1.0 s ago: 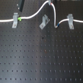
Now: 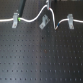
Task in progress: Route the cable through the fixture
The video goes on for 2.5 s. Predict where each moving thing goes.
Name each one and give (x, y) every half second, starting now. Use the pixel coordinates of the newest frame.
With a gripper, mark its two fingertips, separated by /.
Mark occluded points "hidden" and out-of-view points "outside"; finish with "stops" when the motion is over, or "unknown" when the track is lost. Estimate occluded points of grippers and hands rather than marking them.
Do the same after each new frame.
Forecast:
white cable: (43, 8) (42, 6) (42, 8) (41, 9) (40, 10) (39, 10)
robot gripper: (48, 10)/(49, 9) (44, 9)/(45, 8) (44, 12)/(45, 10) (41, 13)/(43, 11) (41, 13)/(42, 12) (40, 14)/(41, 12)

